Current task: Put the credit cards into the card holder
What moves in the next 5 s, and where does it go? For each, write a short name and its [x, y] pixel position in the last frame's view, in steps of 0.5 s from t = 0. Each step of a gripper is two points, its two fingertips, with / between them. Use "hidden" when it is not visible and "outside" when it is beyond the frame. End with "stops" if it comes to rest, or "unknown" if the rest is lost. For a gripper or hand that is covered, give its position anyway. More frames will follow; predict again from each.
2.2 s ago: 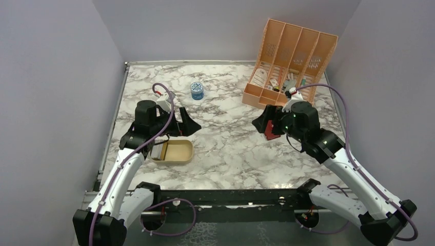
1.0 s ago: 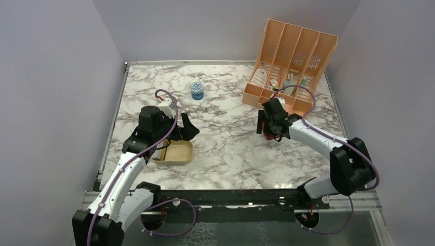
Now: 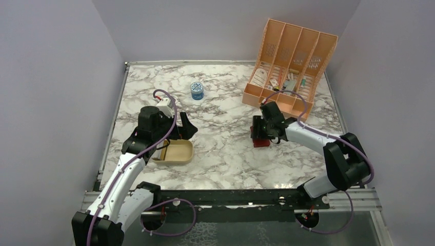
red card holder: [260, 137] [252, 142] [251, 143] [252, 143] [253, 143] [246, 143] [239, 143] [236, 144] stops
robot's left gripper: [181, 127]/[197, 129] [181, 127]/[197, 129] [181, 127]/[197, 129] [181, 127]/[197, 129] [196, 136]/[209, 139] [215, 140]/[226, 141] [230, 146]/[239, 146] [233, 146]/[233, 146] [233, 146]/[233, 146] [235, 148]/[235, 148] [235, 149]/[235, 149]
robot's right gripper: [251, 137]/[261, 137] [246, 139]/[255, 139] [252, 141]/[260, 142] [254, 141]/[259, 142] [258, 141]/[259, 141] [252, 140]/[253, 140] [242, 142]/[243, 142] [247, 141]/[247, 141] [241, 144]/[247, 143] [236, 145]/[244, 146] [239, 146]/[243, 146]

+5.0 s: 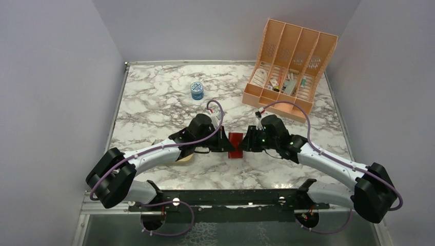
robot's left gripper: [235, 149]/[235, 149] [236, 149]/[236, 149] [236, 150]/[236, 150] [232, 151]/[234, 151] [220, 152]/[232, 152] [222, 150]/[234, 151] [223, 150]/[234, 152] [225, 149]/[235, 151] stops
robot's right gripper: [239, 146]/[243, 146] [244, 144]/[247, 144] [245, 144]/[250, 144] [248, 144]/[248, 144] [247, 151]/[248, 151] [243, 147]/[244, 147] stops

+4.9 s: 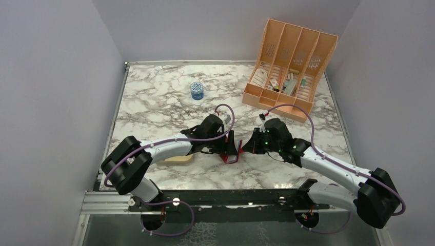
red card holder: [230, 151] [234, 150] [237, 154] [238, 155] stops
robot's left gripper: [226, 151]/[237, 153] [230, 151]/[233, 152] [230, 154]/[230, 154] [228, 156]/[229, 156] stops
robot's right gripper: [243, 148]/[244, 148] [244, 148]/[245, 148] [249, 147]/[257, 147] [243, 152]/[253, 154] [239, 154]/[248, 156] [240, 153]/[249, 156] [240, 154]/[249, 157] [240, 154]/[249, 157] [236, 155]/[244, 157] [233, 154]/[241, 156] [231, 153]/[237, 156]

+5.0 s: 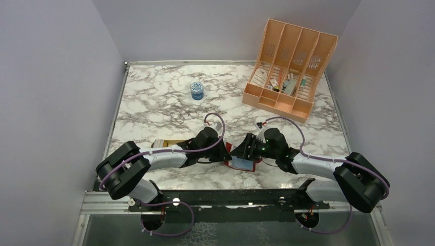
robot's right gripper: [231, 153]/[237, 156] [232, 152]/[239, 154] [241, 155]/[249, 158] [244, 157]/[252, 159] [243, 157]/[251, 159] [244, 156]/[252, 158] [243, 156]/[251, 159] [238, 156]/[246, 159] [236, 156]/[243, 159] [231, 155]/[237, 158] [228, 152]/[233, 153]

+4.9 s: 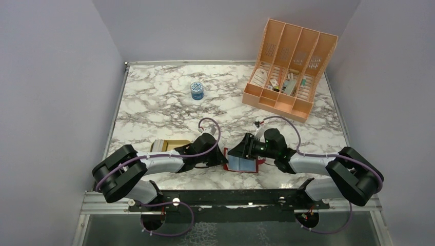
robot's left gripper: [227, 161]/[227, 161] [227, 162]/[227, 162] [218, 158]/[226, 156] [183, 134]/[196, 131] [163, 125]/[178, 127] [162, 126]/[174, 129] [163, 130]/[176, 133] [157, 132]/[170, 133] [158, 131]/[171, 134] stops
robot's right gripper: [228, 153]/[233, 154] [234, 148]/[239, 149] [233, 155]/[240, 155] [229, 160]/[236, 159] [230, 160]/[238, 159] [230, 154]/[238, 152] [233, 156]/[241, 154] [222, 154]/[231, 154] [198, 146]/[207, 146] [187, 147]/[194, 147] [191, 145]/[195, 145]

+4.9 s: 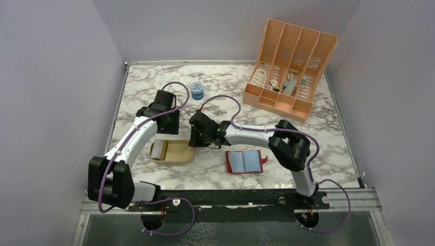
beige oval tray: [172, 152] [172, 152] [176, 148] [188, 143] [192, 141] stops
stack of credit cards: [159, 149] [159, 149] [163, 146] [175, 139] [180, 137] [180, 137] [180, 137] [179, 137] [179, 137] hidden hidden
gold credit card with black stripe: [164, 151] [164, 151] [168, 147] [180, 141] [184, 138] [185, 138] [185, 138] [184, 137] [186, 136] [201, 134] [219, 136]
robot's left gripper: [161, 132]/[174, 132] [162, 130]/[174, 130] [167, 128]/[178, 129] [177, 130]/[188, 132] [176, 129]/[189, 132] [175, 130]/[187, 134] [177, 130]/[184, 133] [181, 131]/[183, 132] [184, 131]/[184, 131] [193, 122]/[193, 122] [216, 131]/[216, 131]
robot's right gripper: [190, 145]/[194, 145] [192, 144]/[194, 144] [195, 141]/[197, 141] [208, 138]/[210, 138] [212, 136]/[217, 137] [213, 134]/[221, 134] [215, 134]/[222, 134] [216, 136]/[223, 136] [217, 136]/[225, 136] [233, 143]/[240, 142] [252, 153]/[259, 152]

